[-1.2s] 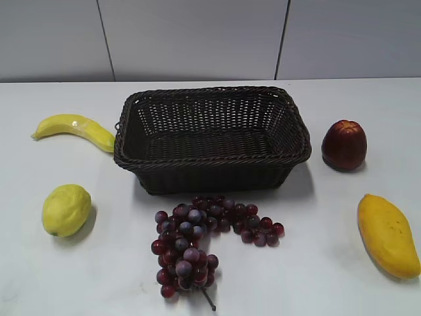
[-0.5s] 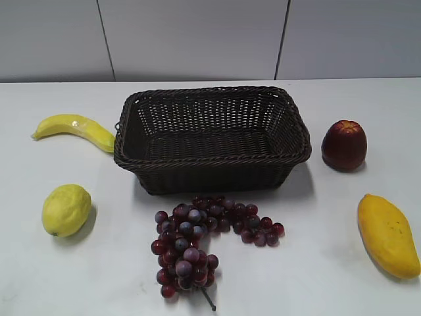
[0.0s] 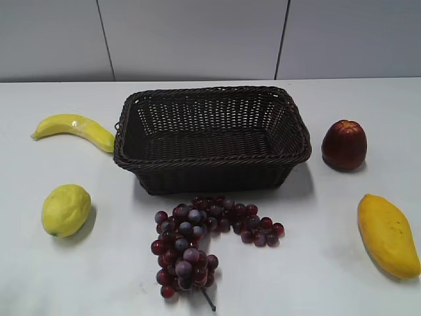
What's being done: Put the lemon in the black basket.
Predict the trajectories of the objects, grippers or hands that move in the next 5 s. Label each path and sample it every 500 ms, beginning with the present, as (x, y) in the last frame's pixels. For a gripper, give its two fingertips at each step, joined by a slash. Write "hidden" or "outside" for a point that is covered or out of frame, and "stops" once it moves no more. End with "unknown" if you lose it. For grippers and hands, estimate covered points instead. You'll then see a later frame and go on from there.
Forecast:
yellow lemon: (66, 210) (66, 210) (65, 211) (64, 196) (63, 177) (127, 99) (185, 111) (199, 142) (191, 141) (185, 147) (185, 147)
black robot gripper: outside (54, 198)/(9, 210) (74, 198)/(32, 209) (83, 186)/(40, 194) (87, 170)/(41, 175) (148, 90)/(107, 99) (201, 89)/(163, 96) (195, 90)/(156, 92) (130, 61)/(88, 58) (46, 59)/(3, 53) outside

